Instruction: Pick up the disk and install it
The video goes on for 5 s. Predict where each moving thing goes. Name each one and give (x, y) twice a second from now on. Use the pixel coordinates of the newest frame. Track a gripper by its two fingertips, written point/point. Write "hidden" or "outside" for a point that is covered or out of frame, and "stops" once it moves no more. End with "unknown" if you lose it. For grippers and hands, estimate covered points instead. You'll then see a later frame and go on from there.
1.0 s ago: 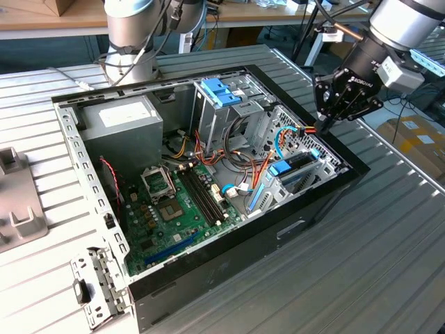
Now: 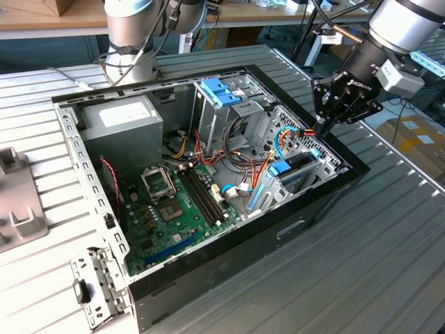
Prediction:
black SATA power plug with coloured wires: (316, 134) (315, 134) (314, 136) (312, 137) (308, 139) (302, 141) (297, 143) stops
gripper: (318, 129)/(322, 130) (316, 130)/(320, 131) (315, 131)/(319, 132) (313, 132)/(317, 133) (311, 133)/(315, 134) (299, 139)/(302, 139) stops

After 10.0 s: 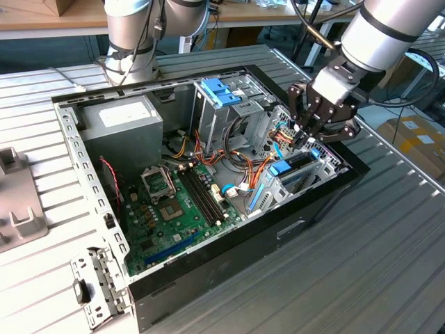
black SATA power plug with coloured wires: (293, 143) (293, 143) (294, 144) (295, 144) (296, 145) (297, 146) (298, 147) (299, 148) (300, 149) stops
gripper: (298, 140)/(301, 143) (299, 141)/(302, 143) (299, 141)/(302, 144) (300, 141)/(302, 144) (300, 141)/(303, 144) (301, 142)/(304, 145) (305, 146)/(307, 149) (306, 148)/(308, 151) stops

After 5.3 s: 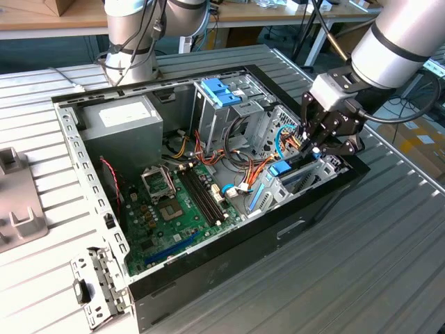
gripper: (307, 150)/(309, 153) (305, 150)/(308, 153) (305, 150)/(307, 153) (306, 151)/(308, 154) (307, 153)/(309, 157) (306, 154)/(309, 157) (306, 154)/(309, 158) (304, 151)/(311, 160) (307, 146)/(314, 155) (311, 140)/(318, 149) (311, 138)/(319, 148)

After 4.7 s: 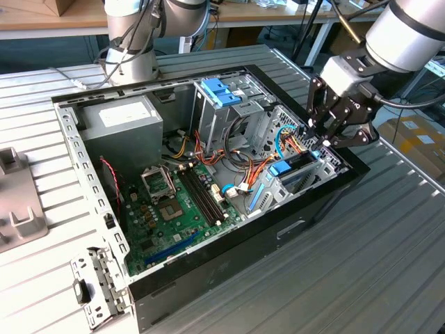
gripper: (311, 139)/(319, 148) (311, 138)/(319, 148) (313, 140)/(317, 146) (315, 143)/(315, 143) (315, 143)/(315, 144) (312, 146)/(312, 146) (308, 144)/(308, 144) stops

